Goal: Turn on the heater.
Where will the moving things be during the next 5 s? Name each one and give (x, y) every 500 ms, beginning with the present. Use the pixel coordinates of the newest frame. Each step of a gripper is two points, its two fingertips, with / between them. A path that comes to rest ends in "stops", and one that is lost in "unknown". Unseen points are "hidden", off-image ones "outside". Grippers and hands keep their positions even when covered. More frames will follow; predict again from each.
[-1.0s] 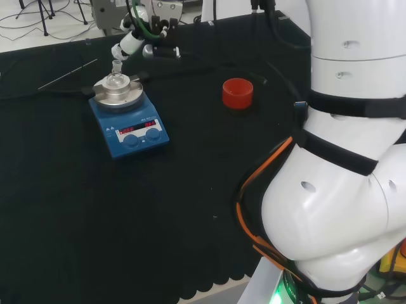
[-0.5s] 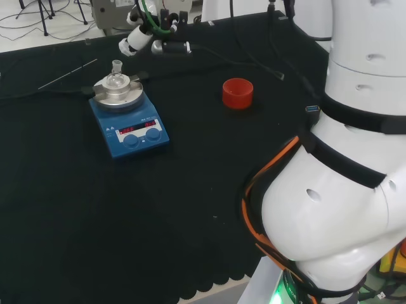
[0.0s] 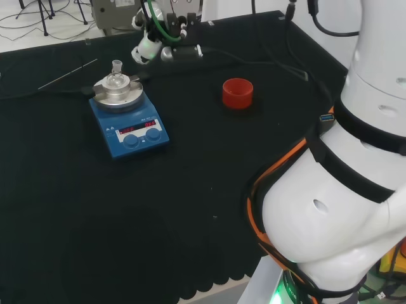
white two-finger robot gripper: (138, 59)/(136, 25) (149, 79)/(141, 44) (153, 88)/(141, 58) (156, 98)/(141, 71) (157, 106)/(139, 83) (155, 113)/(134, 92) (151, 128)/(127, 110) (145, 149)/(118, 133) (145, 147)/(118, 133) (147, 145)/(121, 132) (151, 142)/(126, 130)

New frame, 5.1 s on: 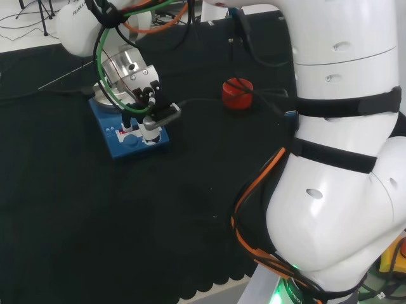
white two-finger robot gripper: (152, 142)/(127, 130) (153, 143)/(128, 131) (154, 143)/(130, 131) (155, 144)/(131, 132) (156, 146)/(132, 133) stops

